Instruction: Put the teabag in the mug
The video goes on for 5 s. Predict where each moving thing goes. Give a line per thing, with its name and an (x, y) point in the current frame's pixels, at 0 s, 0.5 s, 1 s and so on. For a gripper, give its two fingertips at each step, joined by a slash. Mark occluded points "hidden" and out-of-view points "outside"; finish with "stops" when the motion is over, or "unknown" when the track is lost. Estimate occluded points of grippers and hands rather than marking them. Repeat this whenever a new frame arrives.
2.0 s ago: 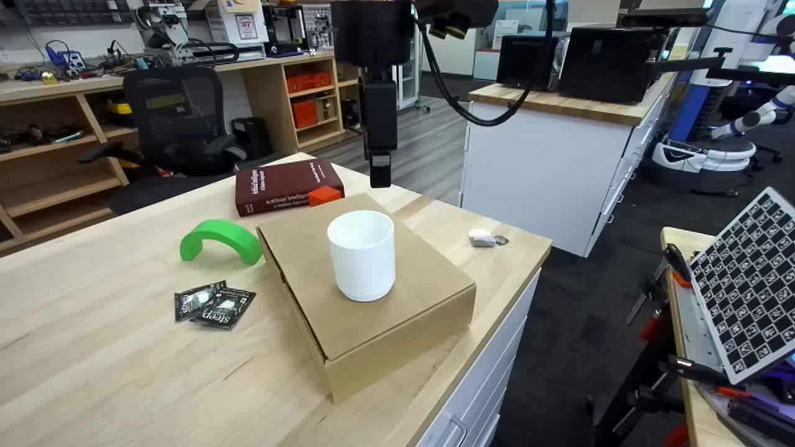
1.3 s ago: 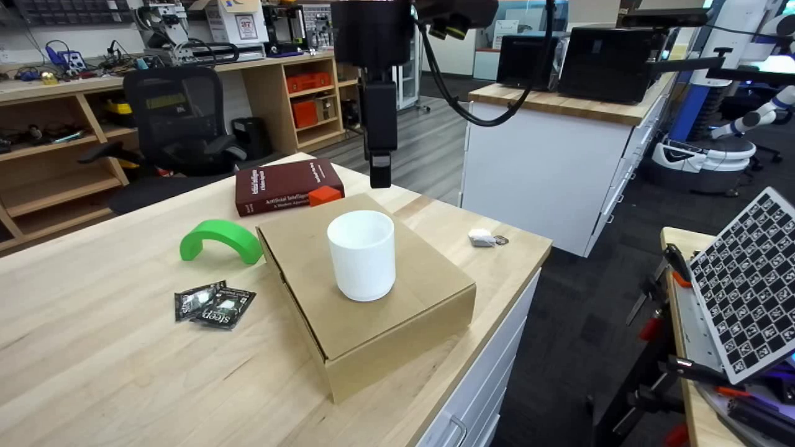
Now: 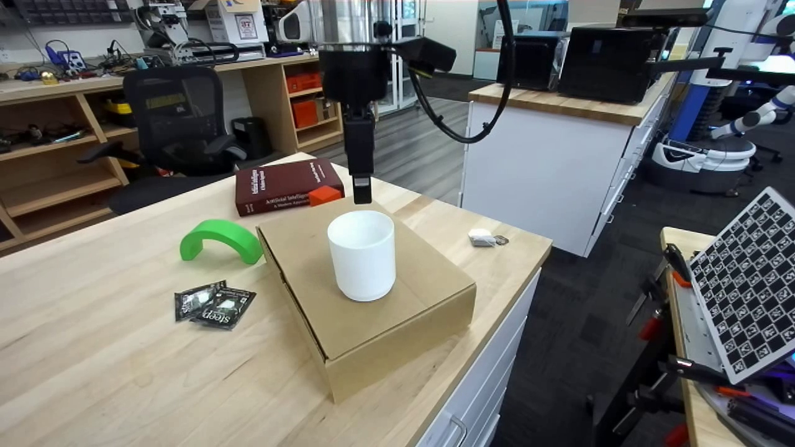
gripper: (360, 177)/(362, 202) (320, 146)/(315, 170) (330, 118)/(323, 144) (349, 123)/(336, 146) (381, 127)/(364, 149) (419, 140)/(398, 159) (431, 161)/(415, 180) (412, 184)/(403, 204) (422, 180)/(415, 200) (422, 183)/(415, 204) (448, 154)/(441, 172)

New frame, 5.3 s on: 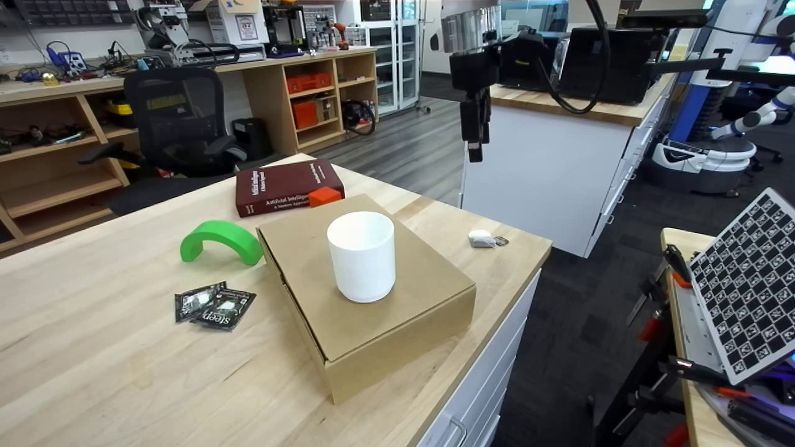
gripper: (484, 145)/(477, 162) (499, 181)/(495, 201) (492, 210)/(488, 232) (494, 204)/(494, 226) (505, 202)/(509, 223) (504, 209)/(510, 229) (500, 221)/(509, 243) (496, 228)/(506, 250) (487, 228)/(497, 252) (487, 234)/(495, 252) (488, 239)/(490, 245)

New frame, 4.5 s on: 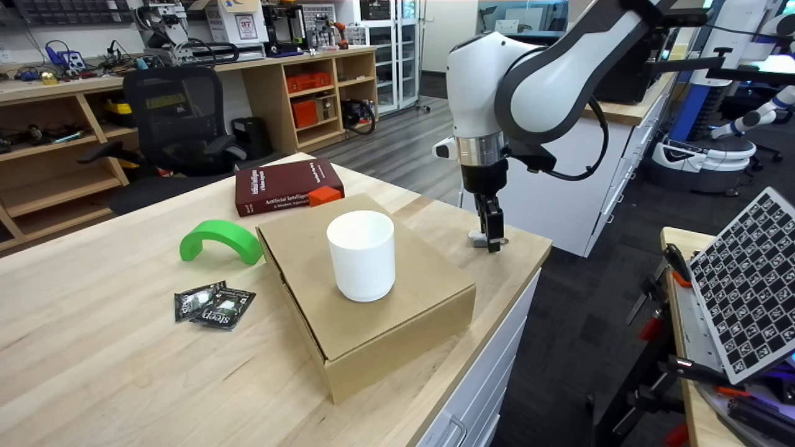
teabag with dark tag: (483, 238) (483, 239) (476, 233) (440, 203) (424, 192) (407, 182) (401, 181) (403, 203) (375, 204) (356, 192) (351, 190)
gripper: (487, 234)/(495, 252) (488, 239)/(490, 245) (484, 238)/(485, 240) (444, 204)/(445, 206) (424, 191)/(424, 193) (405, 182)/(405, 184) (415, 176)/(415, 178) (414, 205)/(414, 207) (382, 205)/(383, 207) (367, 192)/(368, 194) (361, 184)/(361, 187)

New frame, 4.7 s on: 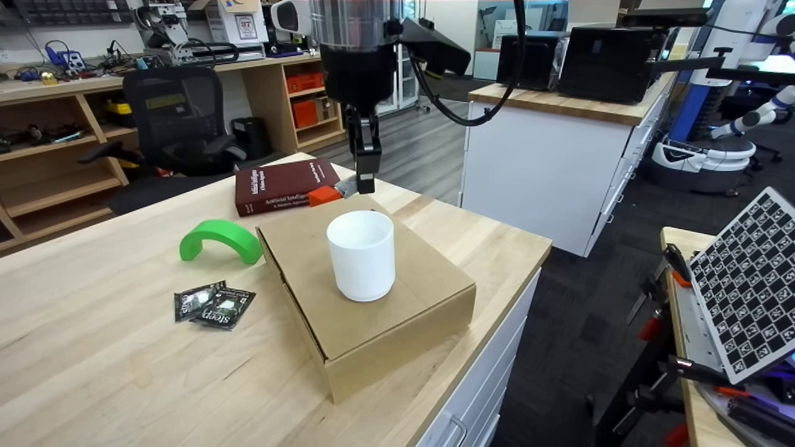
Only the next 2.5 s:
teabag with dark tag: (352, 189) (351, 191) (351, 193) (354, 204) (365, 230) (376, 256)
gripper: (365, 189)/(365, 191) (357, 181)/(358, 184) (358, 179)/(358, 182) (378, 207)/(379, 210) (386, 213)/(391, 227) (376, 195)/(386, 220)

